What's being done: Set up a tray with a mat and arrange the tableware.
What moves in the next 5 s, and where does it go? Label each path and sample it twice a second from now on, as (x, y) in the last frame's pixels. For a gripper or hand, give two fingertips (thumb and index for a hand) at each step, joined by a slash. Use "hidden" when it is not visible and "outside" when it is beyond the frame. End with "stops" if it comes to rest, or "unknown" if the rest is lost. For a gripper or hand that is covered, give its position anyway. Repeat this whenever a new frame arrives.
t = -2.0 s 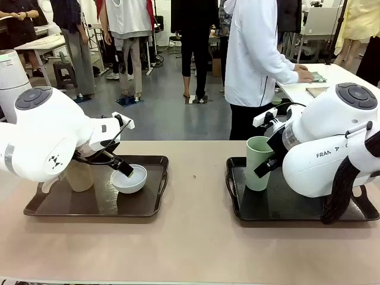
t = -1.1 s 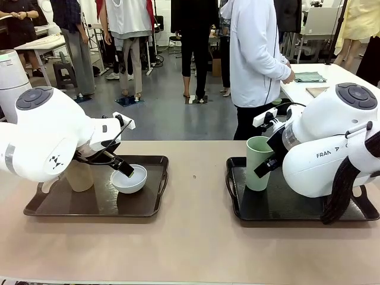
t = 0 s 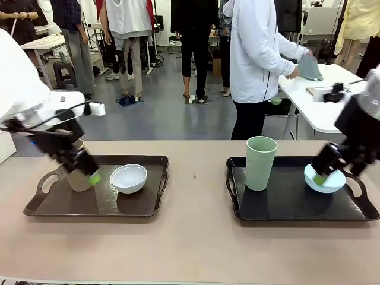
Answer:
green cloth mat: (309, 68) (302, 38) (293, 42) (275, 43) (254, 47) (256, 55) (266, 72) (271, 79) (287, 82) (299, 87) (301, 85)
hand on the left: (298, 68)/(299, 74) (313, 49)/(317, 54) (297, 30)/(299, 33) (269, 30)/(271, 33) (245, 31)/(248, 34) (243, 38)/(245, 43) (266, 46)/(263, 53) (265, 55)/(265, 61) (277, 61)/(279, 68) (290, 63)/(292, 71) (290, 61)/(292, 69)
hand on the right: (308, 55)/(313, 57) (302, 27)/(308, 28) (300, 37)/(299, 43) (290, 28)/(285, 32) (267, 31)/(262, 35) (273, 40)/(267, 43) (289, 66)/(282, 70) (298, 65)/(291, 69) (309, 64)/(306, 72) (324, 66)/(319, 75) (327, 64)/(324, 73)
robot's left gripper: (93, 183)/(71, 173) (77, 193)/(54, 183) (63, 158)/(56, 161) (12, 138)/(44, 156) (15, 140)/(45, 157) stops
robot's right gripper: (355, 177)/(319, 184) (366, 190)/(329, 196) (363, 167)/(354, 154) outside outside stops

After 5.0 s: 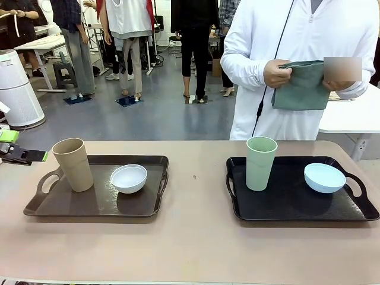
green cloth mat: (301, 85) (293, 85) (267, 83) (258, 85) (262, 83) (270, 81) (276, 78) (270, 72) (263, 74) (270, 83) (280, 86)
hand on the left: (290, 61)/(292, 69) (293, 45)/(289, 56) (283, 46)/(277, 56) (269, 51)/(270, 57) (268, 52)/(270, 56) (262, 50)/(264, 53) (230, 39)/(234, 44) (235, 22)/(239, 27) (269, 9)/(273, 16) (291, 17)/(295, 26) (290, 22)/(293, 30)
hand on the right: (327, 64)/(324, 73) (330, 77)/(324, 85) (292, 55)/(285, 69) (276, 52)/(274, 66) (284, 53)/(281, 63) (302, 53)/(297, 60) (336, 59)/(333, 65) (332, 78)/(326, 84) (306, 78)/(297, 86) (296, 38)/(291, 45) (297, 26)/(298, 32)
robot's left gripper: (17, 139)/(45, 156) (17, 139)/(45, 156) (17, 139)/(45, 156) (50, 120)/(67, 125) (149, 118)/(149, 97) (190, 130)/(191, 102) (186, 126)/(187, 98) (193, 130)/(189, 111) (198, 148)/(196, 130) (201, 142)/(199, 127) (217, 156)/(222, 139)
robot's right gripper: outside outside outside outside outside outside outside outside/(353, 127) (377, 127)/(343, 127) (377, 127)/(344, 127) (371, 135)/(340, 136)

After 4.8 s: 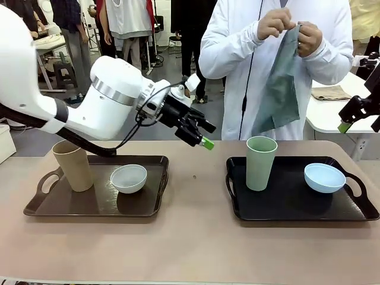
green plastic cup: (260, 163) (260, 163) (262, 163) (264, 163) (264, 163) (265, 163) (269, 162) (271, 163) stops
green cloth mat: (280, 86) (281, 87) (279, 89) (277, 91) (274, 88) (279, 95) (277, 82) (272, 79) (268, 86) (271, 87) (273, 87)
hand on the left: (291, 15)/(293, 26) (289, 31)/(292, 36) (287, 36)/(290, 41) (285, 40)/(288, 46) (271, 37)/(274, 41) (240, 36)/(245, 40) (227, 27)/(230, 31) (233, 16)/(239, 19) (275, 20)/(280, 26) (256, 31)/(261, 36) (237, 42)/(241, 47)
hand on the right: (299, 23)/(299, 29) (295, 31)/(296, 38) (293, 36)/(295, 43) (292, 40)/(294, 48) (305, 40)/(304, 48) (341, 37)/(335, 43) (351, 42)/(345, 46) (350, 49)/(345, 55) (315, 100)/(313, 116) (324, 72)/(319, 85) (333, 45)/(325, 54)
robot's left gripper: (213, 146)/(214, 130) (227, 170)/(233, 152) (248, 165)/(250, 146) (248, 164)/(249, 145) (247, 165)/(247, 147) (254, 169)/(252, 153) (261, 170)/(259, 155) (268, 179)/(266, 164) (273, 174)/(271, 158) (275, 173)/(274, 156) (278, 168)/(278, 162)
robot's right gripper: (374, 130)/(342, 131) (369, 144)/(339, 147) (366, 155)/(337, 157) (365, 155)/(336, 157) (363, 161)/(335, 163) (360, 166)/(333, 169) (357, 171)/(332, 175) (354, 169)/(330, 173) (346, 172)/(323, 175) (341, 173)/(323, 176) (338, 176)/(327, 178)

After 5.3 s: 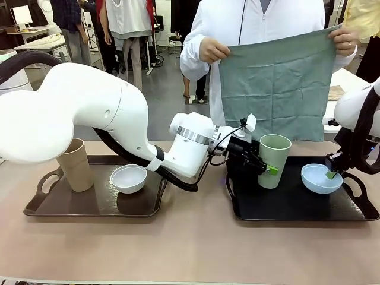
green plastic cup: (273, 161) (272, 161) (274, 152) (284, 123) (292, 95) (292, 101) (292, 100) (292, 100) (292, 100) (292, 100) (290, 112)
light blue bowl: (322, 179) (320, 178) (325, 167) (348, 144) (373, 131) (369, 135) (369, 135) (369, 135) (369, 135) (369, 135) (363, 144)
green cloth mat: (274, 88) (272, 78) (274, 75) (283, 101) (295, 156) (305, 185) (305, 198) stops
hand on the left: (225, 48)/(230, 53) (223, 29)/(227, 34) (224, 28)/(228, 33) (229, 66)/(232, 74) (238, 148)/(240, 160) (244, 191)/(246, 202) (234, 177)/(234, 193) (213, 121)/(216, 129) (215, 109)/(214, 119) (217, 122)/(214, 131) (224, 140)/(221, 146)
hand on the right: (338, 28)/(328, 36) (341, 22)/(332, 28) (344, 20)/(336, 25) (352, 65)/(346, 72) (364, 157)/(359, 165) (374, 191)/(372, 199) (367, 179)/(369, 188) (347, 113)/(350, 121) (309, 110)/(307, 116) (301, 118)/(297, 126) (293, 124)/(290, 131)
robot's left gripper: (279, 169)/(278, 161) (277, 172)/(276, 157) (274, 172)/(273, 158) (291, 131)/(290, 113) (296, 113)/(294, 93) (295, 116)/(294, 97) (296, 116)/(294, 96) (296, 116)/(294, 96) (296, 116)/(294, 96) (296, 116)/(294, 96) (294, 120)/(292, 101)
robot's right gripper: (333, 177)/(331, 177) (332, 175)/(331, 175) (333, 170)/(332, 170) (369, 136)/(368, 137) outside outside outside outside outside outside outside

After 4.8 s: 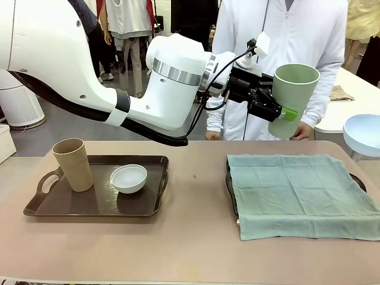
green plastic cup: (292, 100) (288, 130) (284, 141) (280, 148) (275, 160) (276, 163) (278, 162) (277, 167) (274, 168) stops
light blue bowl: (369, 135) (352, 157) (341, 164) (336, 170) (328, 176) (320, 178) (320, 180) stops
beige cloth mat: (330, 93) (330, 93) (330, 93) (330, 93) (330, 93) (332, 93) (340, 83) (335, 70) (330, 62) (294, 58) (237, 52)
hand on the left: (218, 138)/(214, 145) (233, 143)/(230, 149) outside (313, 92)/(318, 97) (329, 94)/(330, 100) (338, 90)/(340, 97) (340, 88)/(342, 94) (342, 75)/(345, 82) (326, 63)/(329, 68) (277, 54)/(275, 60) (228, 47)/(226, 54)
hand on the right: (295, 131)/(291, 139) (290, 113)/(288, 120) (305, 94)/(308, 99) (313, 76)/(320, 78) (317, 80)/(323, 84) (325, 81)/(330, 84) (337, 70)/(346, 74) (330, 60)/(339, 62) (329, 53)/(336, 54) (307, 45)/(312, 49) (252, 36)/(248, 46)
robot's left gripper: (296, 116)/(294, 96) (291, 143)/(290, 125) (287, 154)/(288, 139) (284, 159)/(285, 144) (277, 175)/(279, 157) (277, 176)/(280, 159) (281, 176)/(283, 158) (278, 179)/(281, 161) (274, 176)/(275, 159) (260, 175)/(258, 161) (225, 154)/(220, 140)
robot's right gripper: outside (368, 150)/(367, 150) (351, 159)/(350, 159) (349, 164)/(348, 164) (340, 170)/(339, 170) (331, 173)/(330, 173) (332, 175)/(330, 176) (343, 170)/(324, 176) (347, 166)/(328, 172) (367, 157)/(346, 163) outside

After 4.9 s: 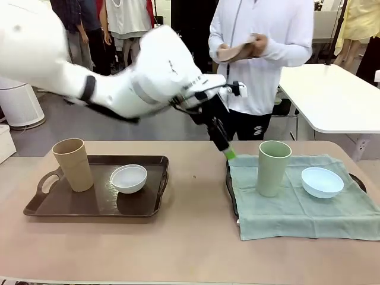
beige cloth mat: (237, 52) hidden hidden hidden hidden (100, 84) (104, 89) (97, 89) (95, 89) (91, 94) (91, 92)
hand on the left: (228, 47)/(226, 54) outside outside outside outside (89, 74)/(85, 80) (87, 79)/(83, 86) (78, 80)/(78, 89) (74, 82)/(76, 91) (71, 85)/(72, 94) (73, 73)/(73, 82)
hand on the right: (252, 36)/(248, 46) outside outside outside outside (114, 69)/(116, 79) (117, 74)/(122, 83) (101, 71)/(105, 78) (97, 69)/(100, 76) (95, 74)/(99, 82) (106, 79)/(107, 85)
robot's left gripper: (236, 159)/(232, 145) (206, 144)/(194, 130) (209, 150)/(200, 135) (200, 138)/(185, 127) (121, 126)/(101, 124) (90, 138)/(67, 136) (85, 111)/(78, 118) (2, 96)/(34, 120) outside outside/(7, 127) outside/(6, 127)
robot's right gripper: outside outside outside outside (373, 106)/(337, 118) (319, 103)/(285, 111) (329, 104)/(309, 89) outside (379, 99)/outside stops

